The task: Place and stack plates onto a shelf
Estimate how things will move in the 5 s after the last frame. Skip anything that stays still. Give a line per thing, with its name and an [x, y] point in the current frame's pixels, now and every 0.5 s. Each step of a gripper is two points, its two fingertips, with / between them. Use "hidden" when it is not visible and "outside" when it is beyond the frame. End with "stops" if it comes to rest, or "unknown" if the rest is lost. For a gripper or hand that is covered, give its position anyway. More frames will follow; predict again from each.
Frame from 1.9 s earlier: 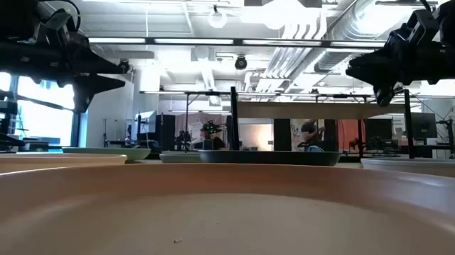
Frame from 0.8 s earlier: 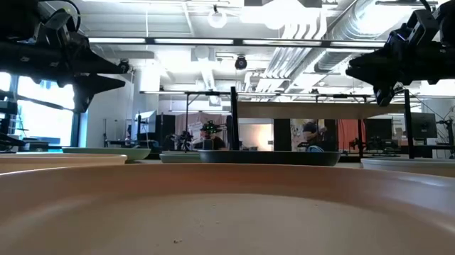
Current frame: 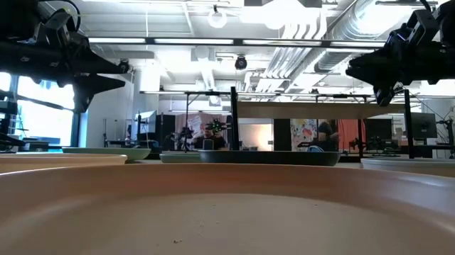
robot's left gripper: [125, 83]/[123, 72] [125, 83]/[123, 72] [126, 83]/[125, 72] [129, 70]/[128, 58] [128, 57]/[128, 45] outside outside [136, 7]/outside [136, 9]/outside [135, 18]/[137, 8] [134, 21]/[136, 12]
robot's right gripper: [349, 65]/[347, 72] [349, 65]/[347, 72] [349, 67]/[346, 72] [348, 67]/[346, 73] [347, 59]/[345, 66] outside outside [354, 17]/[355, 26] [364, 50]/[369, 57] [380, 84]/[386, 88] [399, 124]/[405, 125]

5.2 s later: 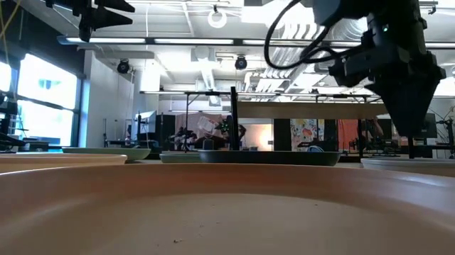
grey-beige plate: [429, 168] [429, 168] [429, 168] [429, 168] [436, 164] [434, 141] [422, 98] [363, 68] [318, 51] [300, 53] [310, 61]
robot's left gripper: [134, 21]/[136, 12] [134, 22]/[136, 12] [134, 22]/[136, 12] [134, 22]/[136, 12] [134, 22]/[136, 12] [134, 25]/[136, 15] [133, 25]/[135, 15] [132, 30]/[134, 21] stops
robot's right gripper: [404, 138]/[409, 138] [403, 157]/[408, 154] [410, 172]/[414, 169] [417, 172]/[417, 172] [422, 162]/[422, 162] [416, 115]/[416, 115] [397, 71]/[397, 71] [347, 28]/[347, 28] [305, 20]/[305, 20] [297, 37]/[297, 37] [315, 44]/[315, 44]

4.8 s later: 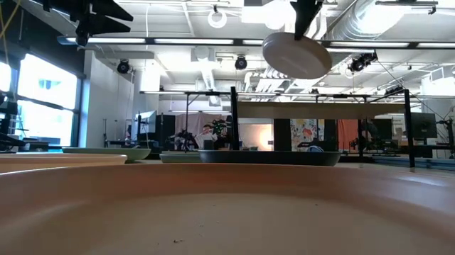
grey-beige plate: [297, 56] [329, 69] [348, 82] [347, 91] [348, 95] [350, 99] stops
robot's left gripper: [132, 30]/[134, 21] [131, 31]/[134, 23] [131, 32]/[134, 23] [131, 32]/[134, 23] [131, 32]/[134, 23] [131, 32]/[134, 23] [129, 38]/[133, 29] [145, 47]/[148, 37] [133, 83]/[142, 72] [114, 123]/[127, 116] [102, 150]/[115, 146]
robot's right gripper: [298, 41]/[298, 41] [340, 51]/[340, 51] [356, 75]/[356, 75] [351, 82]/[351, 82] [354, 86]/[354, 86] [352, 87]/[352, 86] [343, 74]/[343, 75] [324, 41]/[325, 42] stops

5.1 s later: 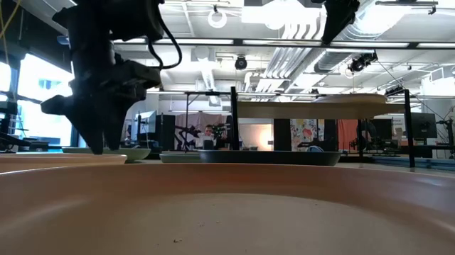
peach plate: [51, 162] [51, 162] [63, 152] [76, 143] [105, 125] [139, 114] [174, 87] [201, 46] [216, 31] [223, 36] [230, 40]
robot's left gripper: [100, 154]/[113, 151] [94, 172]/[107, 169] [99, 171]/[104, 171] [99, 151]/[99, 151] [117, 108]/[117, 108] [130, 111]/[129, 111] [160, 83]/[160, 83] [191, 43]/[191, 43] [196, 35]/[196, 35] [196, 35]/[196, 35] [201, 49]/[201, 49]
robot's right gripper: [325, 43]/[325, 44] [325, 43]/[325, 45] [325, 43]/[325, 45] [325, 43]/[325, 45] [323, 43]/[324, 44] [319, 41]/[321, 44] [299, 32]/[305, 37] [280, 14]/[285, 21] outside [271, 2]/[276, 12] [266, 17]/[272, 26]

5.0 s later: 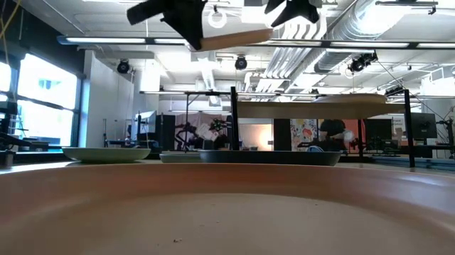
peach plate: [230, 40] [232, 37] [235, 34] [238, 32] [242, 34] [266, 37] [313, 35] [346, 52] [346, 55] [348, 54] [347, 68]
robot's left gripper: [201, 49]/[201, 49] [203, 49]/[203, 49] [207, 46]/[207, 46] [207, 46]/[207, 47] [209, 50]/[205, 54] [207, 43]/[203, 50] [204, 41]/[205, 47] [202, 43]/[205, 48] [199, 35]/[200, 42] [184, 36]/[185, 43] [162, 28]/[165, 32]
robot's right gripper: [266, 17]/[272, 26] [267, 24]/[274, 31] [264, 33]/[269, 38] [267, 34]/[267, 34] [269, 36]/[269, 36] [289, 34]/[289, 34] [339, 30]/[340, 30] [372, 46]/[372, 46] [375, 51]/[375, 51] [379, 51]/[379, 51] [370, 66]/[370, 66]

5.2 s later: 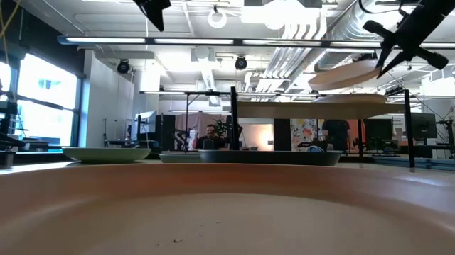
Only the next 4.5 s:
peach plate: [346, 74] [346, 83] [346, 86] [347, 89] [349, 88] [345, 87] stops
robot's right gripper: [374, 76]/[374, 76] [374, 83]/[374, 83] [373, 85]/[374, 86] [369, 84]/[375, 86] [372, 82]/[378, 85] [368, 81]/[374, 84] stops

